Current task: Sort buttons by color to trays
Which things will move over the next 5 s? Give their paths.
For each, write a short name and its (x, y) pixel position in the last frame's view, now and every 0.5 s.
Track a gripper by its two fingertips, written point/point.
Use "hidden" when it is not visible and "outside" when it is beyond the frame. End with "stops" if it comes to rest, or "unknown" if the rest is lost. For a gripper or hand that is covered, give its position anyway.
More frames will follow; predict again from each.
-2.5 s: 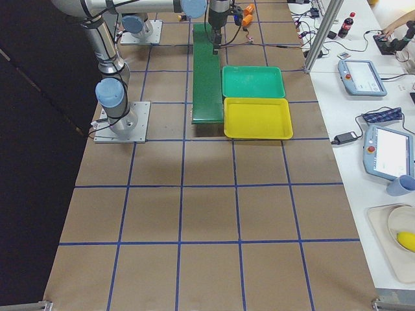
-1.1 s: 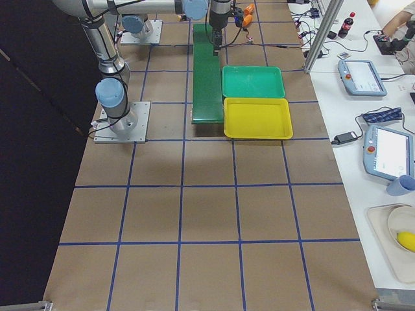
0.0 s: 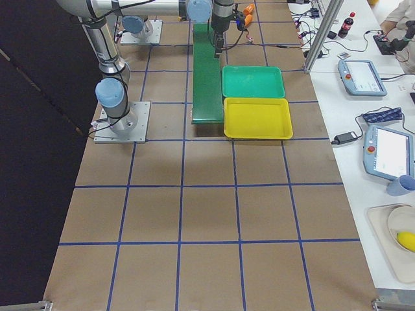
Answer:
robot's left gripper: outside outside outside outside outside/(240, 2) outside/(245, 5) (247, 1)/(244, 8) (248, 3)/(245, 10) (248, 5)/(245, 12) stops

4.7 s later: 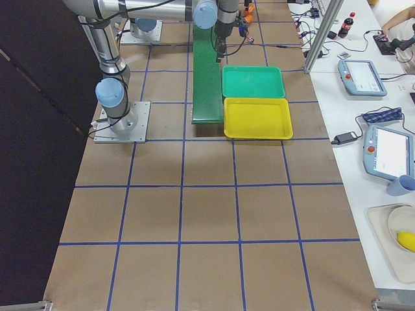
orange cylinder: (248, 10) (249, 9) (249, 9) hidden hidden hidden hidden hidden hidden hidden (207, 31)
robot's left gripper: (249, 6)/(246, 13) (249, 7)/(246, 14) (249, 8)/(246, 15) (249, 6)/(246, 12) outside/(241, 2) (218, 5)/(220, 12) (207, 15)/(208, 22) (203, 22)/(205, 29) (204, 20)/(205, 27) (218, 4)/(220, 11) outside/(236, 1)

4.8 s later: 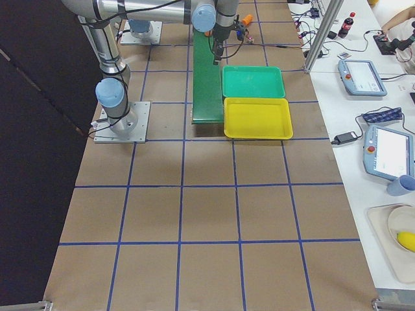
orange cylinder: (207, 30) (207, 32) (207, 34) (207, 35) (207, 36) (207, 38) (207, 39) (207, 41) (207, 43) stops
robot's left gripper: outside/(229, 3) outside/(244, 5) (251, 9)/(249, 16) (249, 15)/(247, 21) (249, 17)/(246, 23) (249, 17)/(246, 23) (249, 17)/(246, 23) (248, 18)/(245, 24) (248, 20)/(244, 25) (245, 20)/(242, 26) (243, 16)/(241, 21)
robot's right gripper: (214, 52)/(215, 64) (214, 52)/(215, 64) (214, 52)/(215, 64) (214, 51)/(215, 63) (214, 51)/(215, 63) (213, 51)/(214, 63) (208, 53)/(208, 65) (200, 55)/(200, 67) (189, 58)/(189, 70) (174, 62)/(173, 75) (162, 69)/(161, 81)

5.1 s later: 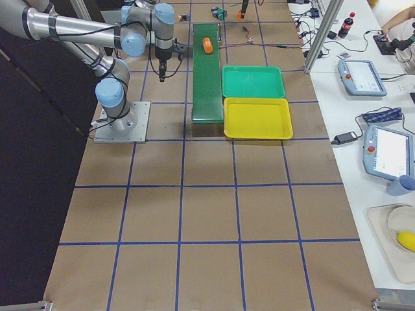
orange cylinder: (207, 45) (207, 47) (207, 49) (207, 51) (207, 52) (207, 54) (207, 56) hidden hidden hidden hidden
orange cylinder: (241, 14) (228, 5) (219, 11) (211, 19) (208, 24) (208, 26) (208, 27) hidden hidden hidden hidden
robot's left gripper: (242, 15)/(241, 20) (230, 5)/(230, 10) (209, 12)/(211, 17) (208, 20)/(209, 26) (209, 21)/(210, 28) (208, 21)/(210, 28) (216, 7)/(218, 13) outside/(224, 3) (222, 2)/(227, 7) (221, 9)/(225, 12) (219, 10)/(224, 14)
robot's right gripper: (163, 69)/(162, 82) (170, 73)/(169, 84) (173, 73)/(172, 84) (178, 69)/(179, 81) (180, 68)/(189, 77) (178, 72)/(194, 75) (182, 79)/(199, 77) (190, 81)/(207, 79) (195, 82)/(212, 81) stops

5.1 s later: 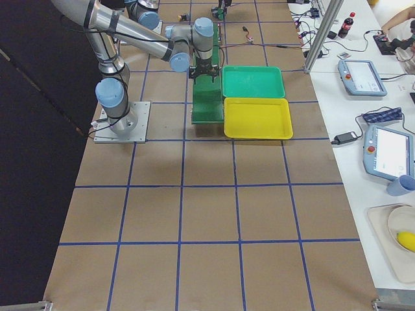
orange cylinder: hidden hidden (209, 71) (209, 72) (209, 75) (209, 77) (209, 79) (209, 80) (209, 82) (209, 84) (209, 86)
green push button: (221, 12) (221, 11) (221, 11) (220, 11) (217, 10) (214, 9) (212, 12) (210, 17) (208, 21) hidden hidden
robot's left gripper: (219, 10)/(224, 14) (217, 13)/(222, 16) (217, 14)/(220, 16) (218, 9)/(221, 12) (220, 4)/(222, 7) (212, 10)/(214, 13) (206, 17)/(207, 20) (206, 21)/(206, 25) (208, 16)/(208, 23) outside/(217, 6) (203, 0)/(205, 5)
robot's right gripper: (195, 83)/(212, 82) (196, 84)/(213, 83) (197, 85)/(213, 84) (197, 86)/(213, 85) (197, 87)/(213, 86) (198, 87)/(214, 86) (201, 88)/(218, 86) stops

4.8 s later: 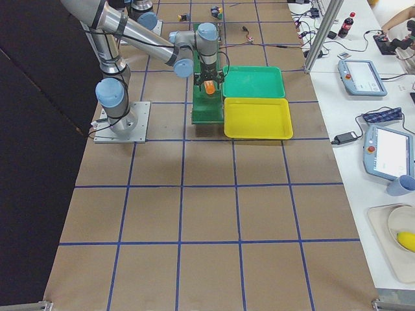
orange cylinder: (209, 86) (209, 88) (209, 90) (209, 92) (209, 94) (209, 97) (209, 99) (210, 102) (210, 104) (210, 107) (210, 109)
yellow push button: (184, 17) (184, 17) (184, 17) (184, 16) (185, 16) (186, 15) hidden hidden (213, 14) (213, 16) (211, 21)
robot's left gripper: outside/(213, 2) (194, 7)/(197, 11) (187, 12)/(189, 18) (185, 14)/(187, 19) (185, 16)/(186, 21) (189, 16)/(189, 18) (206, 5)/(207, 7) (218, 0)/(218, 2) (217, 12)/(217, 14) (212, 20)/(212, 22) (209, 23)/(209, 25)

